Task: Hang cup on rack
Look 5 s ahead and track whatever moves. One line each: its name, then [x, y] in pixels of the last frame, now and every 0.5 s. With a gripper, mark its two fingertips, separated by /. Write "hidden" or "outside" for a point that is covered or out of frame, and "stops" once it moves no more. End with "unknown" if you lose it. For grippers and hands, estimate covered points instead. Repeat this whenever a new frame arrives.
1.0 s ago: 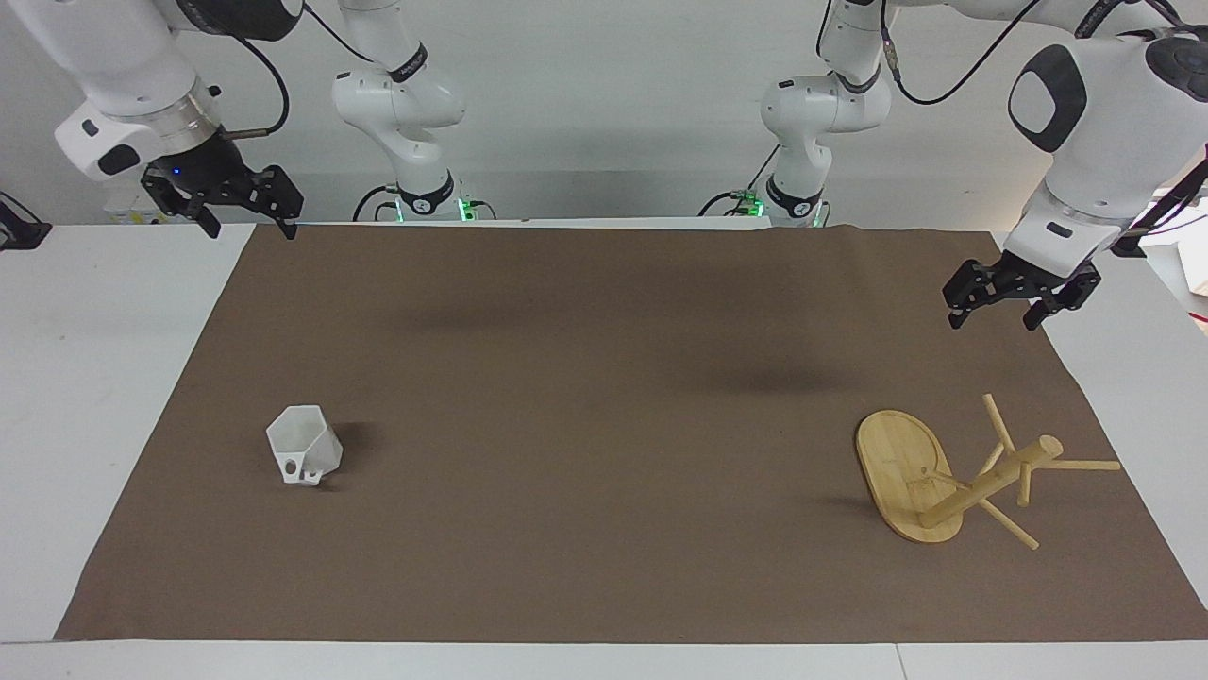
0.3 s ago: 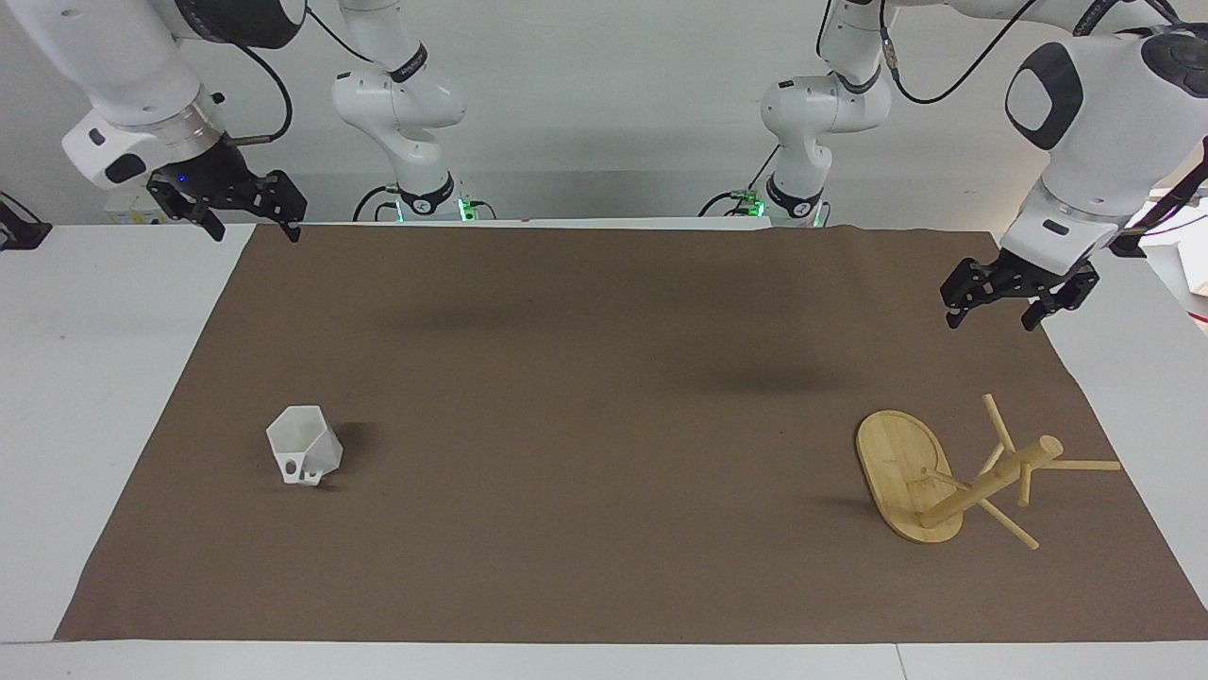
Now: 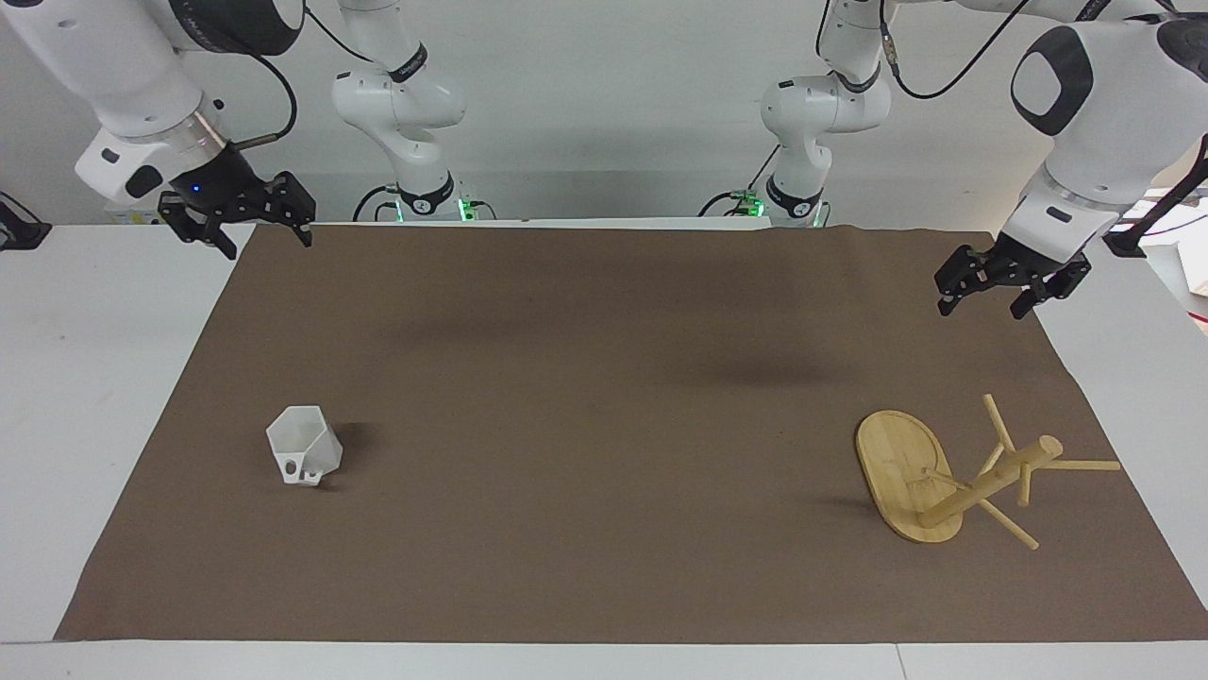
white faceted cup: [304, 444] [304, 444] [304, 444] [304, 444] [304, 444] [305, 443] [320, 434] [396, 419] [569, 395] [660, 366] [649, 353]
robot's left gripper: [947, 308]/[1014, 311] [944, 282]/[1007, 284] [944, 282]/[1007, 284] [945, 282]/[1007, 284] [943, 282]/[1006, 284] [936, 282]/[998, 285] [922, 282]/[986, 285] [925, 284]/[987, 284] [813, 293]/[878, 293] [682, 322]/[745, 324] [665, 341]/[711, 340]
robot's right gripper: [235, 256]/[305, 243] [216, 345]/[267, 299] [219, 425]/[252, 371] [260, 462]/[283, 409] [277, 469]/[299, 416] [304, 467]/[321, 415] [332, 461]/[343, 419] [429, 444]/[432, 398] [630, 429]/[629, 383] [666, 394]/[669, 351] [654, 384]/[658, 342]

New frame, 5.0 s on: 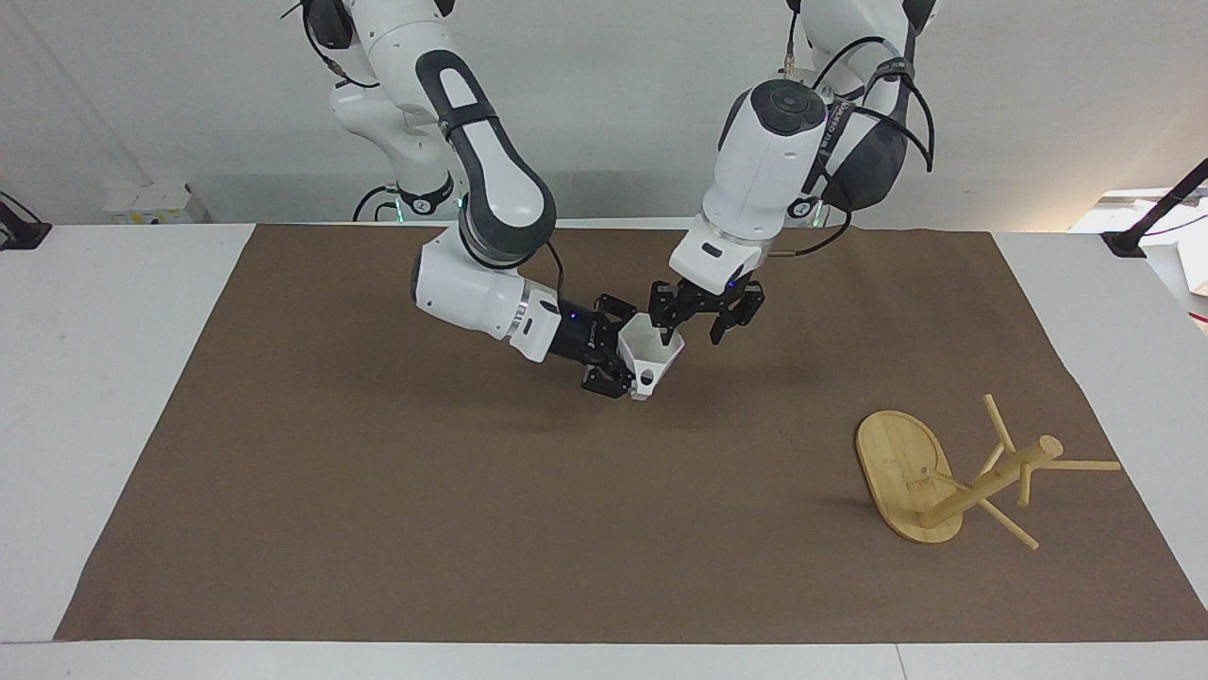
white faceted cup: [649, 353] [647, 353] [645, 356] [643, 358] [643, 362] [689, 388] [840, 469] [873, 469] [897, 460] [903, 455] [919, 480]
robot's left gripper: [665, 342]/[713, 341] [664, 336]/[671, 335] [662, 339]/[667, 338] [665, 343]/[667, 342] [665, 347]/[668, 347] [709, 368]/[712, 367] [857, 439]/[859, 438] [888, 439]/[889, 438] [911, 425]/[912, 424] [919, 422]/[919, 421] [919, 424]/[924, 416]
robot's right gripper: [654, 384]/[658, 342] [651, 385]/[656, 343] [648, 388]/[653, 346] [644, 391]/[651, 339] [637, 394]/[644, 342] [600, 388]/[601, 335] [463, 386]/[469, 333] [300, 379]/[336, 328] [220, 298]/[286, 274] [215, 225]/[289, 216] [217, 232]/[288, 227]

